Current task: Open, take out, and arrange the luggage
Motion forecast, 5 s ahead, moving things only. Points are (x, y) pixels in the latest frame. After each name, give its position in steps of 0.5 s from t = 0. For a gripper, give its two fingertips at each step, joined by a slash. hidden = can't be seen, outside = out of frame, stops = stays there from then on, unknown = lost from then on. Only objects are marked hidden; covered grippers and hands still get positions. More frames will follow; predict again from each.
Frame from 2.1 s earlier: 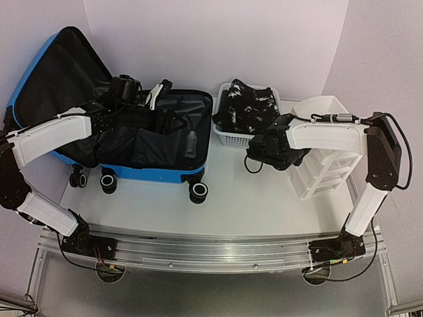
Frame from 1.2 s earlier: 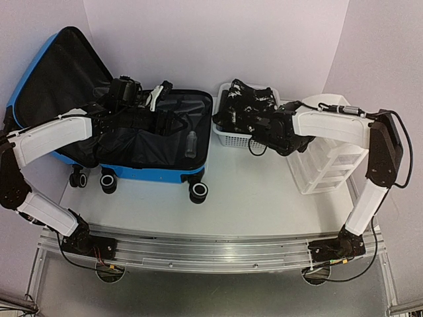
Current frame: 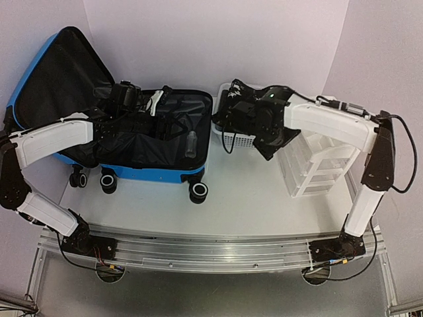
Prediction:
white drawer organizer: (319, 147) (319, 147) (319, 147) (320, 149) (320, 153) (316, 155) stops
clear plastic drawer: (319, 143) (319, 143) (319, 143) (316, 144) (298, 147) (280, 144) (270, 142) stops
small clear bottle: (191, 145) (191, 145) (191, 145) (191, 145) (191, 145) (191, 145) (191, 145) (191, 145) (189, 145) (184, 140) (197, 90)
left gripper: (188, 129)/(187, 131) (187, 129)/(186, 132) (186, 130)/(185, 133) (185, 131)/(184, 133) (185, 133)/(184, 136) (184, 133)/(183, 135) (189, 133)/(182, 135) (200, 136)/(181, 137) (194, 143)/(184, 143) (189, 139)/(178, 139) (200, 92)/(196, 94)
right gripper: (292, 138)/(300, 131) (287, 135)/(295, 131) (282, 133)/(291, 131) (283, 140)/(291, 138) (273, 141)/(279, 140) (258, 137)/(264, 137) (253, 126)/(258, 127) (256, 112)/(260, 114) (257, 116)/(261, 118) (256, 114)/(260, 116) (221, 68)/(224, 66)

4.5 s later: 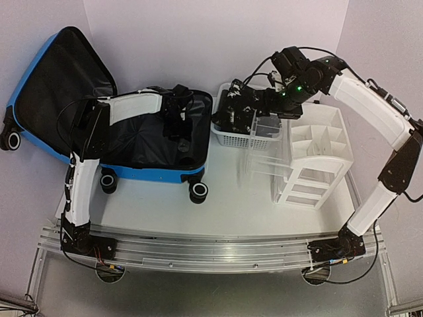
small clear bottle: (184, 140) (197, 90) (206, 61) (215, 67) (245, 97) (270, 136) (266, 142) (263, 141) stops
left gripper: (189, 139)/(178, 139) (200, 92)/(196, 94) (208, 63)/(207, 67) (209, 65)/(208, 69) (203, 76)/(202, 79) (192, 95)/(191, 98) (181, 125)/(180, 128) (185, 142)/(176, 152) (188, 145)/(175, 159) (188, 142)/(179, 153) (189, 151)/(182, 156)
right gripper: (256, 114)/(260, 116) (221, 68)/(224, 66) (198, 44)/(201, 39) (203, 54)/(206, 50) (233, 85)/(237, 82) (261, 126)/(268, 124) (258, 129)/(266, 128) (254, 116)/(269, 122) (253, 110)/(271, 119) stops

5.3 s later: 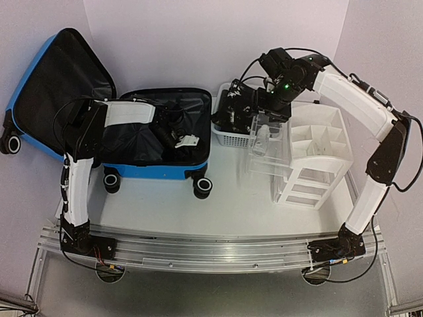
round black and cream jar: (188, 158) (185, 154) (185, 126) (200, 107) (202, 104) (236, 105) (267, 110) (272, 113) (274, 122) (275, 128) (275, 133)
left gripper: (193, 153)/(181, 162) (189, 149)/(180, 159) (190, 122)/(181, 135) (205, 104)/(196, 118) (205, 101)/(196, 115) (199, 89)/(194, 110) (195, 86)/(195, 110) stops
right gripper: (252, 112)/(270, 121) (252, 113)/(269, 122) (251, 110)/(265, 121) (207, 89)/(217, 105) (202, 94)/(210, 106) (226, 98)/(236, 109) (260, 108)/(271, 110) (265, 112)/(278, 112) (268, 121)/(281, 118) (269, 127)/(282, 124) (268, 131)/(283, 128)

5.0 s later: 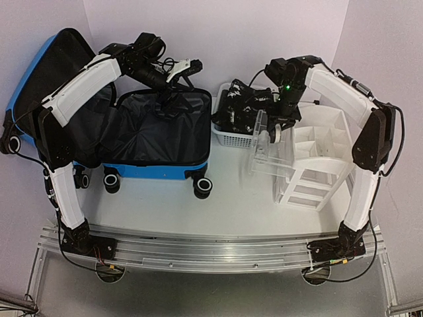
white drawer organizer: (316, 158) (317, 158) (317, 158) (317, 158) (320, 159) (321, 159) (321, 159) (321, 159) (322, 159) (323, 160) (325, 159)
clear plastic drawer: (274, 143) (276, 143) (276, 143) (276, 143) (279, 145) (281, 146) (281, 146) (281, 146) (281, 146) (282, 147) (284, 148)
small clear bottle: (263, 145) (264, 145) (264, 145) (264, 145) (271, 148) (272, 148) (272, 149) (272, 149) (272, 149) (272, 150) (272, 153)
round black and cream jar: (275, 133) (278, 139) (278, 139) (280, 151) (284, 151) stops
right gripper: (268, 131)/(283, 128) (270, 123)/(284, 124) (266, 125)/(280, 129) (268, 128)/(283, 129) (266, 140)/(284, 139) (267, 136)/(284, 138) (283, 131)/(298, 135) (287, 136)/(301, 140) (283, 136)/(295, 140) (282, 139)/(295, 141) (280, 150)/(294, 151)

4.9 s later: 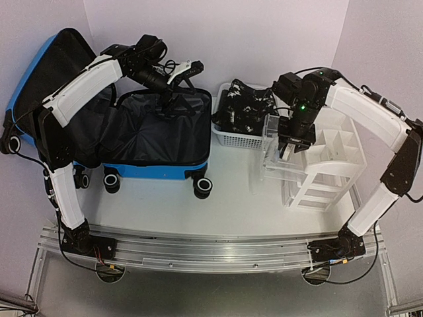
white drawer organizer: (325, 159) (325, 159) (325, 159) (325, 159) (325, 159) (327, 159) (333, 160) (339, 161) (344, 162) (349, 162) (353, 163)
clear plastic drawer: (284, 148) (284, 148) (284, 148) (284, 148) (285, 148) (288, 148) (296, 149) (304, 151) (315, 153) (332, 157) (349, 161)
small clear bottle: (272, 153) (272, 154) (272, 155) (272, 155) (273, 155) (276, 156) (284, 157) (291, 158) (296, 159) hidden hidden
round black and cream jar: (286, 151) (287, 142) (288, 134) (286, 133) (283, 135) (284, 136) (290, 138) (296, 139) (299, 140) hidden hidden
right gripper: (280, 151)/(294, 153) (280, 143)/(295, 143) (281, 135)/(295, 133) (276, 128)/(290, 128) (270, 122)/(281, 123) (267, 123)/(276, 124) (271, 134)/(278, 134) (275, 146)/(280, 145) (285, 153)/(289, 151) (304, 156)/(308, 154) (324, 158)/(327, 156)

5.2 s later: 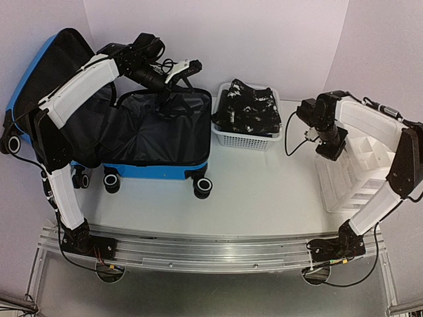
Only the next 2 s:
left gripper: (193, 90)/(192, 114) (188, 89)/(183, 109) (156, 90)/(147, 102) (112, 108)/(108, 119) (103, 128)/(100, 141)
right gripper: (332, 159)/(336, 157) (317, 143)/(321, 143) (289, 122)/(293, 122) (290, 121)/(299, 116) (301, 134)/(317, 128)

